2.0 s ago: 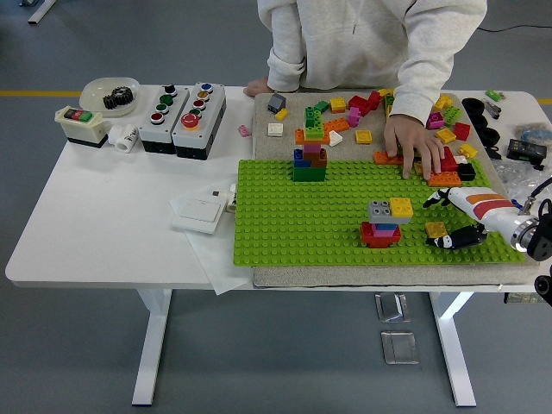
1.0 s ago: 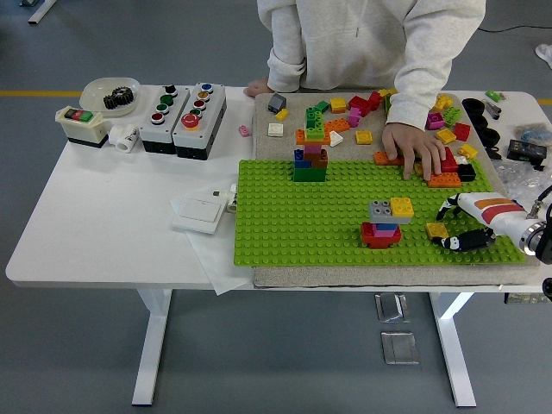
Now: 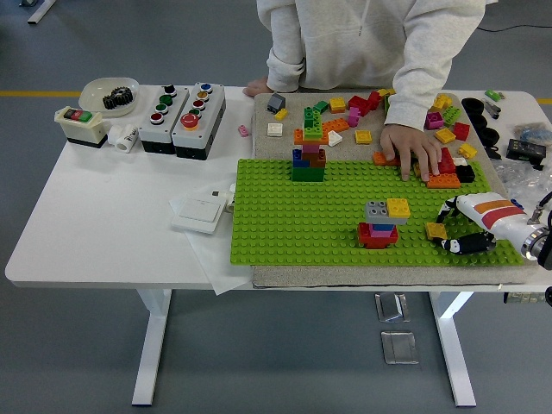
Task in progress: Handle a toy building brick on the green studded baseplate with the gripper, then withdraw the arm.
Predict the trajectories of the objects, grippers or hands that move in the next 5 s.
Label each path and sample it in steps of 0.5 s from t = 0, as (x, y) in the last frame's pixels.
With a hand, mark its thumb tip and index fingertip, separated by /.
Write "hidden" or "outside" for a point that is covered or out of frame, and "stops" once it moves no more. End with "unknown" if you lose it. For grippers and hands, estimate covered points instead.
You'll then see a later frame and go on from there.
small yellow square brick: (436, 231) (437, 222) (450, 195) (443, 174) (414, 185) (392, 198) (372, 201) stops
white and black robot hand: (434, 241)/(438, 222) (435, 229)/(440, 211) (447, 204)/(453, 185) (441, 185)/(447, 164) (411, 196)/(414, 173) (391, 208)/(392, 185) (371, 211)/(372, 189) stops
human hand on the right: (389, 159)/(405, 179) (389, 159)/(405, 179) outside (354, 10)/(359, 20) (380, 150)/(401, 170) stops

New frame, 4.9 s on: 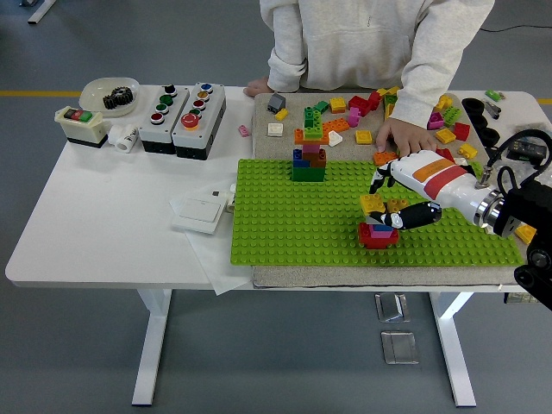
white and black robot hand: (370, 214)/(372, 192) (368, 213)/(370, 191) (367, 212)/(370, 191) (366, 212)/(371, 191) (369, 217)/(374, 195) (373, 218)/(377, 196) (375, 216)/(379, 196) (376, 217)/(380, 196) (377, 218)/(379, 192) (377, 221)/(375, 179) (371, 223)/(365, 168)

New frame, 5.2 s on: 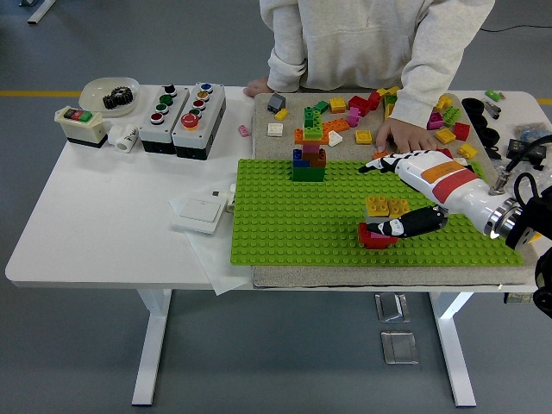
white and black robot hand: (367, 227)/(359, 171) (353, 235)/(349, 202) (357, 234)/(354, 201) (363, 233)/(361, 203) (365, 235)/(362, 207) (369, 234)/(368, 208) (373, 234)/(372, 209) (374, 235)/(374, 210) stops

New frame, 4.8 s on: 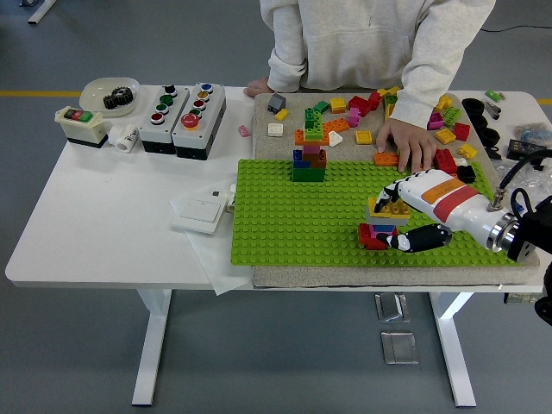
human hand on the left: (252, 92)/(244, 91) (252, 92)/(244, 91) (252, 92)/(244, 91) (235, 76)/(225, 80) (166, 39)/(157, 42) outside outside outside outside outside outside
human hand on the right: (380, 150)/(401, 171) (380, 150)/(401, 171) (381, 151)/(401, 171) (369, 117)/(393, 132) (295, 65)/(313, 72) (121, 59)/(130, 65) (16, 50)/(26, 56) outside outside outside outside

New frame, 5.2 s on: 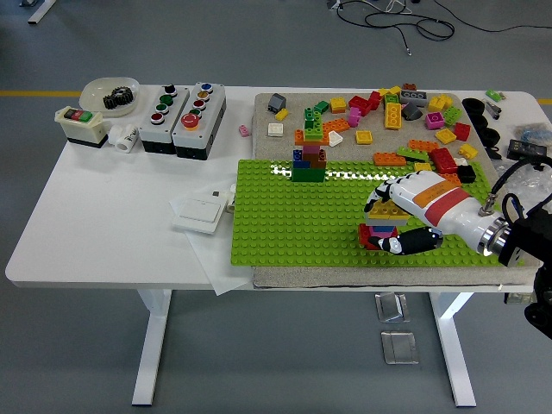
white and black robot hand: (369, 239)/(366, 211) (365, 241)/(361, 210) (364, 247)/(362, 217) (365, 247)/(364, 219) (366, 249)/(363, 221) (367, 243)/(365, 213) (382, 211)/(380, 176) (429, 154)/(434, 115) (518, 62)/(519, 39) (536, 74)/(540, 57) (531, 80)/(538, 63)

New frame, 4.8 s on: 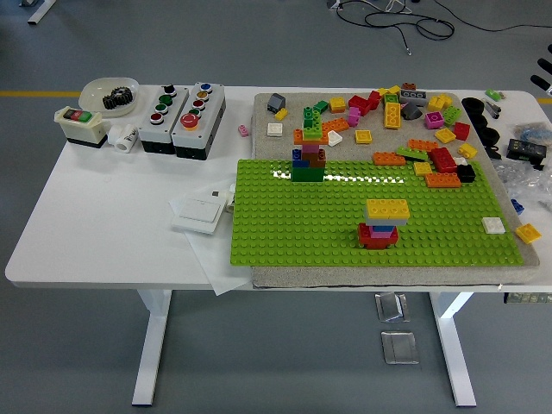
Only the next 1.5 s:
white and black robot hand: (531, 78)/(538, 61) (530, 81)/(537, 65) (533, 87)/(541, 71) (523, 89)/(530, 73)

